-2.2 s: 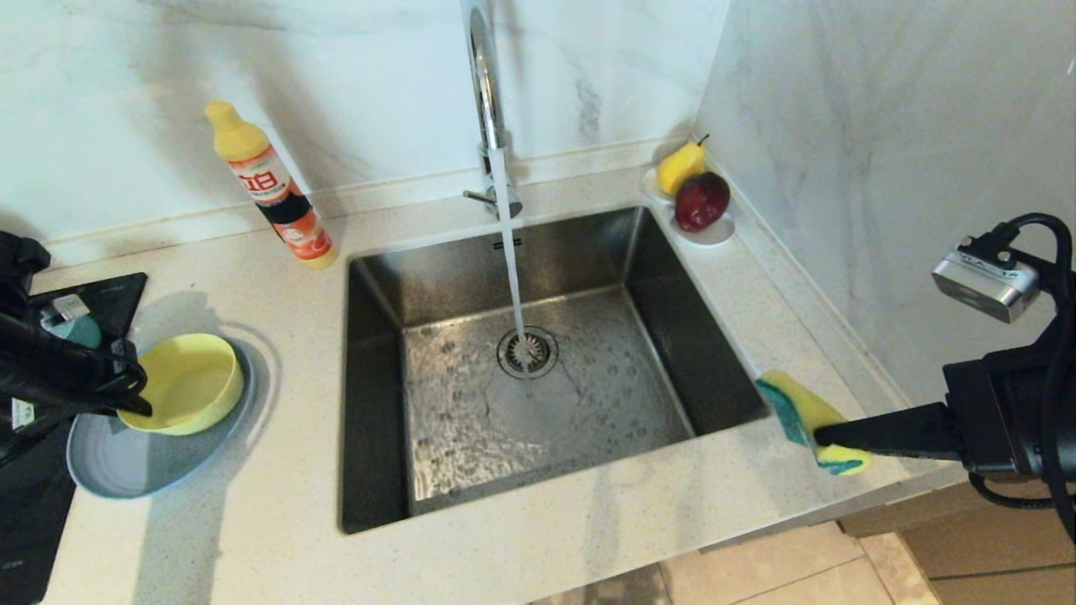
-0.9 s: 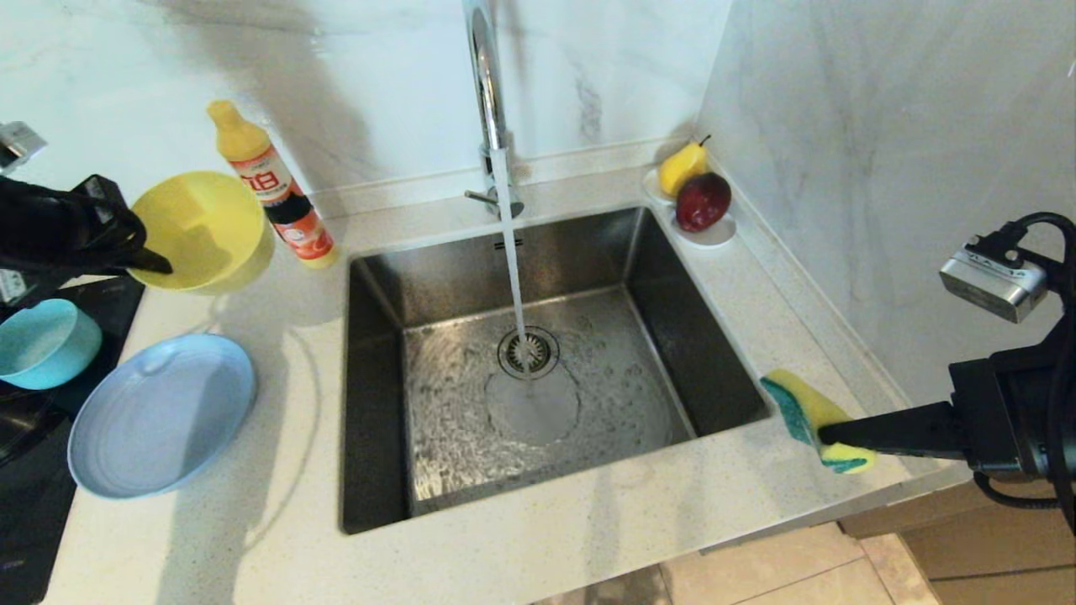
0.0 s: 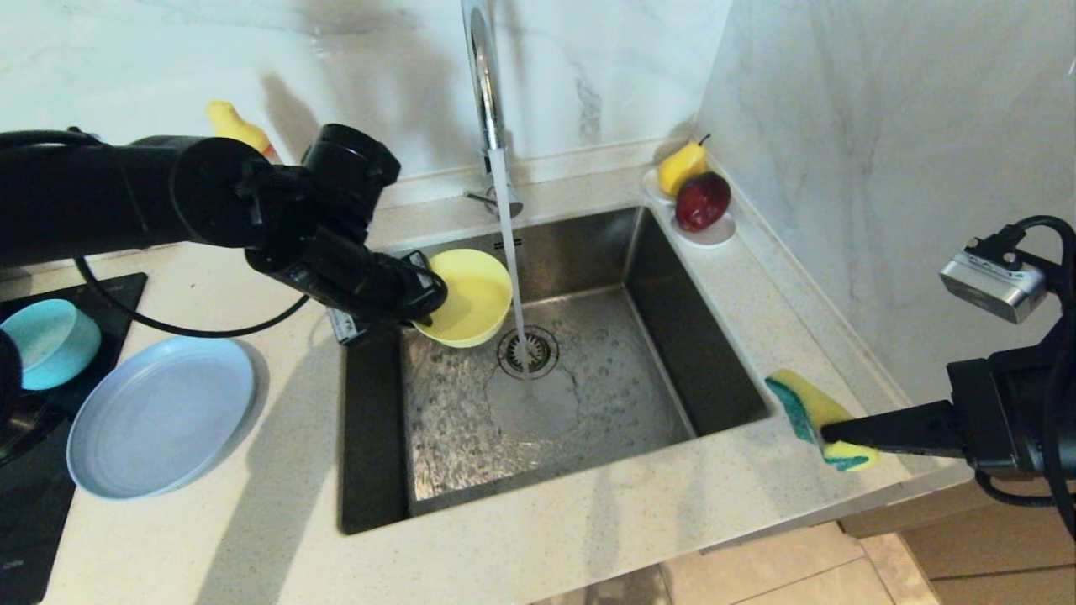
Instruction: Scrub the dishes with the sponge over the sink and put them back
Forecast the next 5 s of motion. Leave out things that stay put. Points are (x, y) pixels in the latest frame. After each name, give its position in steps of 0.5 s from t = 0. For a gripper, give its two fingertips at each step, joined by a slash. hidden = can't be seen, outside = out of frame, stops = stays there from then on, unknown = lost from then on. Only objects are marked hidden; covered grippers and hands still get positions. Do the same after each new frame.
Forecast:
yellow bowl: (461, 299) (492, 310) (505, 308) (513, 317) (490, 304) (451, 260) (420, 203) (388, 145) (366, 102) (360, 97) (374, 192)
yellow and green sponge: (822, 422) (825, 422) (831, 426) (836, 423) (839, 420) (841, 419) (841, 418) (842, 416) (841, 414) (840, 412) (846, 396)
robot's left gripper: (418, 322)/(419, 321) (456, 337)/(457, 337) (471, 331)/(472, 330) (480, 345)/(480, 345) (469, 338)/(470, 337) (393, 279)/(394, 278) (366, 210)/(366, 210) (340, 151)/(341, 151) (331, 116)/(332, 116) (306, 93)/(307, 93) (341, 191)/(342, 191)
robot's right gripper: (822, 429)/(824, 429) (828, 429)/(829, 430) (837, 436)/(838, 436) (840, 430)/(841, 431) (845, 428)/(846, 428) (846, 428)/(847, 429) (848, 423)/(849, 423) (847, 423)/(848, 424) (843, 422)/(844, 422) (842, 422)/(843, 422) (848, 408)/(849, 409)

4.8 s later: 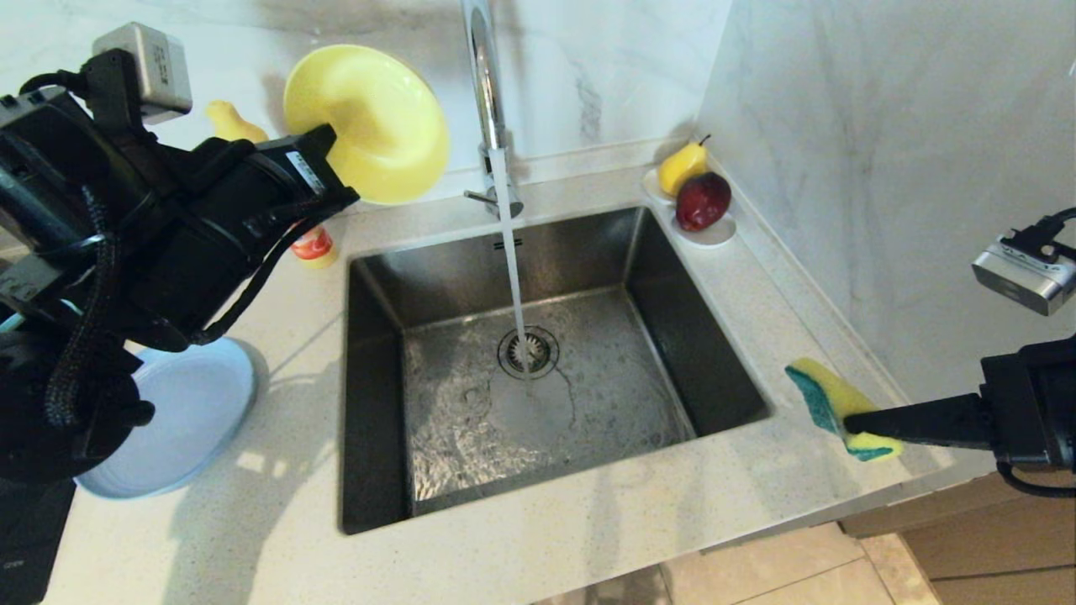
yellow bowl: (366, 124) (385, 294) (443, 351) (510, 361) (560, 338) (552, 293) (544, 248) (544, 238) (548, 248) (553, 261) (554, 261)
yellow and green sponge: (842, 410) (852, 374) (832, 343) (772, 336) (696, 340) (647, 330) (597, 319) (570, 294) (569, 270) (573, 245) (568, 245)
robot's left gripper: (322, 132)/(323, 131) (350, 296)/(351, 296) (394, 387)/(395, 387) (475, 379)/(476, 379) (529, 366)/(530, 365) (528, 341)/(529, 341) (500, 273)/(501, 272) (494, 253)/(495, 252) (499, 267)/(500, 267) (503, 278)/(504, 278) (500, 263)/(502, 262)
robot's right gripper: (845, 419)/(846, 419) (857, 383)/(858, 383) (850, 339)/(850, 340) (785, 324)/(785, 324) (686, 365)/(687, 366) (616, 396)/(617, 396) (589, 338)/(591, 338) (564, 289)/(565, 290) (572, 258)/(573, 259) (584, 230)/(586, 231) (576, 247)/(578, 248)

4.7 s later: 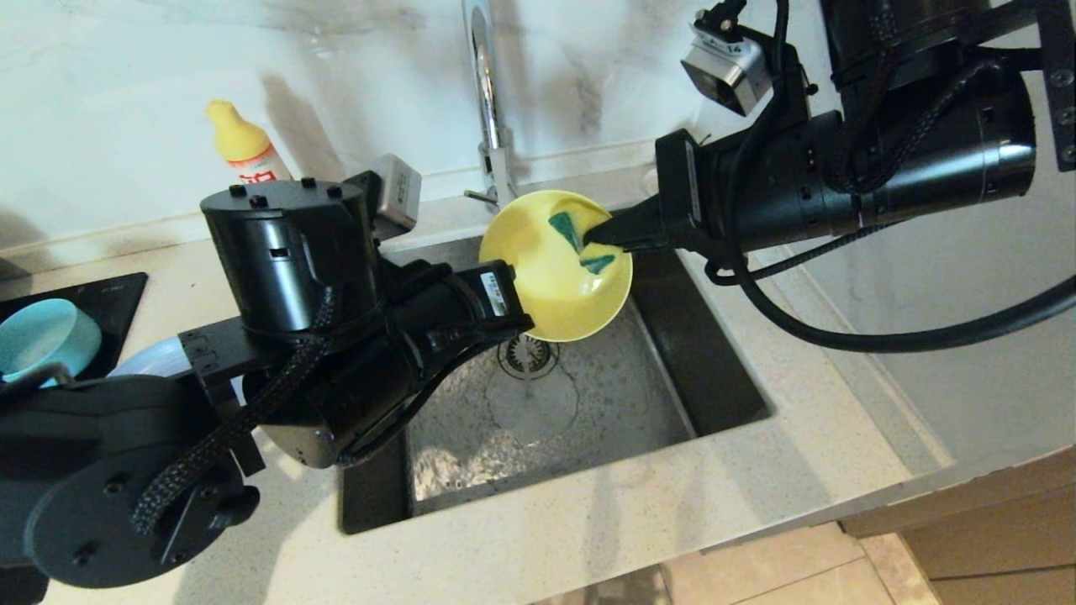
yellow bowl: (555, 266) (554, 259) (553, 252) (560, 263) (557, 258) (548, 247) (548, 257) (548, 267) (546, 273) (526, 290) (509, 302)
yellow and green sponge: (575, 237) (564, 250) (553, 262) (561, 249) (577, 232) (589, 235) (582, 241) (576, 247) (577, 244) (618, 215) (673, 216)
robot's left gripper: (504, 270)/(505, 270) (499, 259)/(500, 259) (493, 247)/(495, 246) (506, 281)/(507, 281) (501, 278)/(502, 278) (487, 242)/(488, 242) (488, 234)/(489, 234) (495, 273)/(497, 272) (491, 287)/(492, 287) (478, 297)/(480, 297) (439, 315)/(440, 315)
robot's right gripper: (580, 238)/(582, 238) (574, 253)/(575, 253) (552, 269)/(554, 270) (573, 229)/(575, 229) (601, 211)/(602, 212) (610, 237)/(612, 238) (575, 265)/(576, 266) (577, 244)/(578, 245) (600, 221)/(601, 222) (624, 215)/(626, 216) (673, 187)/(674, 188)

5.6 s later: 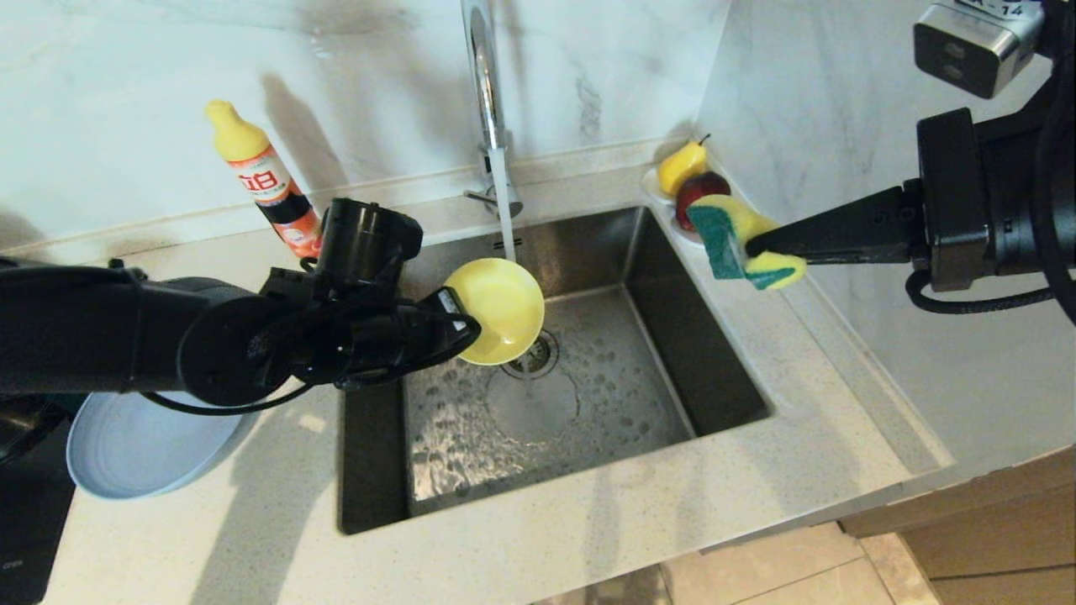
yellow bowl: (493, 311) (499, 305) (493, 301) (486, 294) (480, 283) (476, 277) (481, 282) (496, 295) (500, 317) (484, 332) (450, 275)
yellow and green sponge: (741, 242) (752, 258) (756, 267) (761, 275) (764, 280) (765, 287) (768, 292) (772, 292) (773, 293) (775, 296) (776, 303)
robot's left gripper: (452, 333)/(453, 333) (467, 333)/(468, 333) (466, 338)/(467, 338) (458, 322)/(458, 321) (455, 309)/(455, 309) (450, 311)/(450, 310) (459, 313)/(460, 312) (465, 324)/(466, 323) (476, 354)/(477, 353) (442, 364)/(443, 363) (404, 302)/(405, 301)
robot's right gripper: (747, 242)/(748, 243) (755, 261)/(756, 262) (758, 272)/(759, 272) (765, 283)/(766, 284) (767, 287)/(768, 287) (767, 294)/(769, 294) (772, 295)/(773, 295) (776, 295)/(777, 295) stops

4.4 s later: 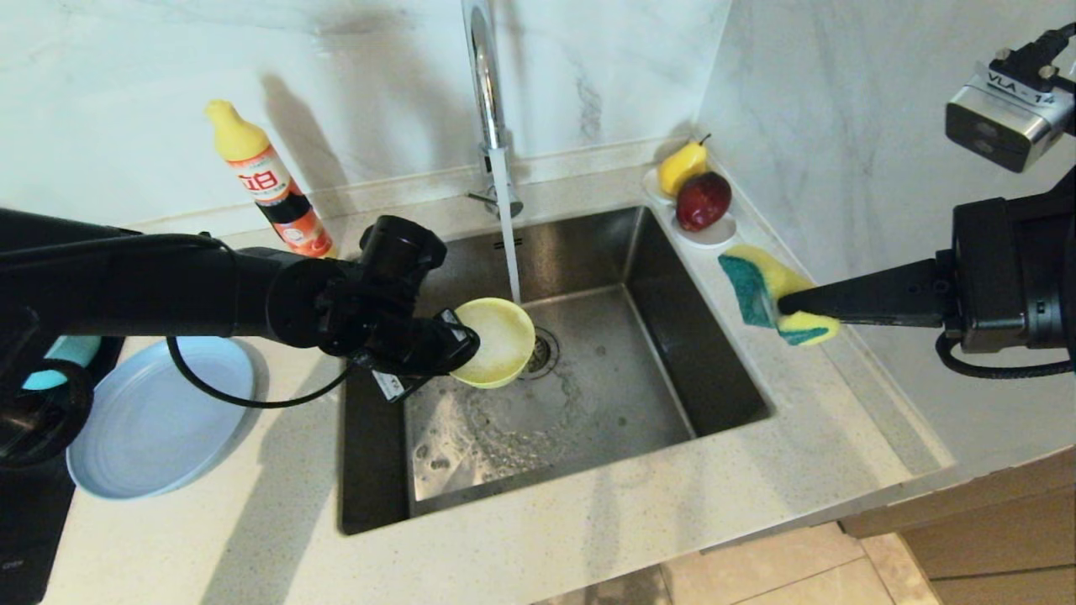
yellow bowl: (491, 343) (456, 287) (422, 230) (406, 206) (403, 206) (396, 212) (373, 209) (243, 224) (94, 280) (18, 393) (0, 440)
yellow and green sponge: (775, 294) (776, 302) (777, 309) (782, 326) (782, 339) (786, 342) (806, 340) (814, 339) (809, 344) (805, 357) (813, 358)
robot's left gripper: (452, 369)/(453, 368) (412, 312)/(413, 311) (378, 243)/(379, 243) (345, 199)/(347, 199) (355, 205)/(356, 205) (339, 192)/(340, 192) (332, 229)/(333, 228) (196, 258)/(197, 257) (28, 319)/(30, 318) outside outside
robot's right gripper: (780, 299)/(781, 300) (778, 302)/(779, 303) (782, 313)/(783, 314) (791, 338)/(791, 338) (788, 347)/(789, 347) (788, 349)/(789, 349) (813, 344)/(814, 344) (831, 349)/(832, 349) (810, 351)/(811, 352) (812, 363)/(813, 364) (819, 361)/(820, 362)

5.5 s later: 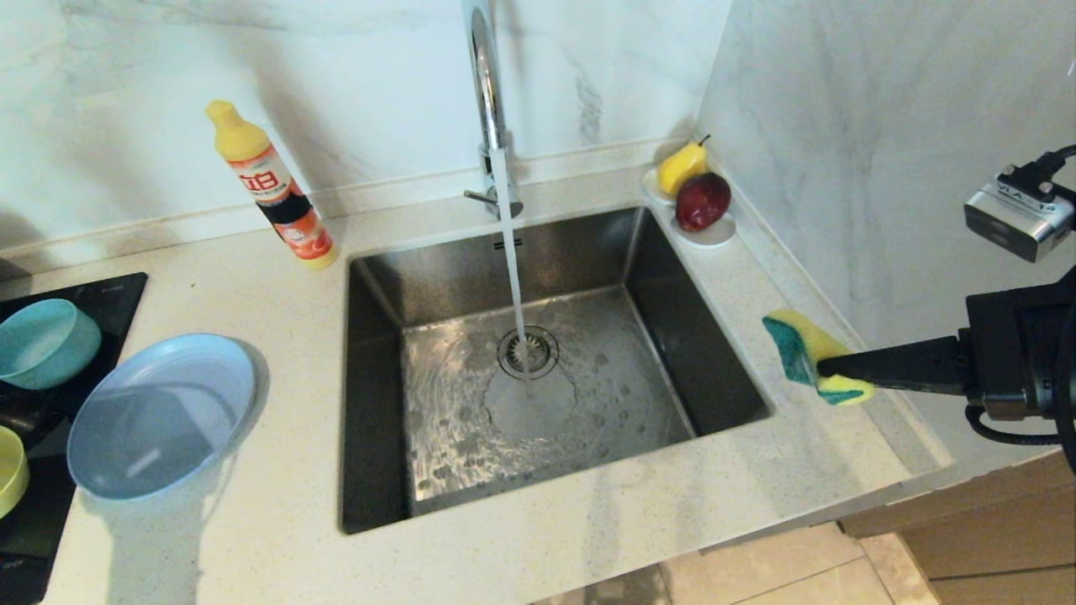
yellow and green sponge: (815, 356) (817, 356) (819, 361) (822, 363) (822, 370) (821, 375) (821, 381) stops
robot's left gripper: outside outside outside outside outside (23, 509)/(40, 496) (17, 529)/(84, 477) (19, 535)/(102, 471) (54, 500)/(136, 435) (67, 482)/(146, 419) (71, 485)/(148, 424)
robot's right gripper: (819, 363)/(819, 364) (821, 363)/(822, 364) (822, 367)/(823, 368) (826, 370)/(827, 370) (826, 378)/(827, 379) (826, 381)/(827, 381) (826, 391)/(827, 392) stops

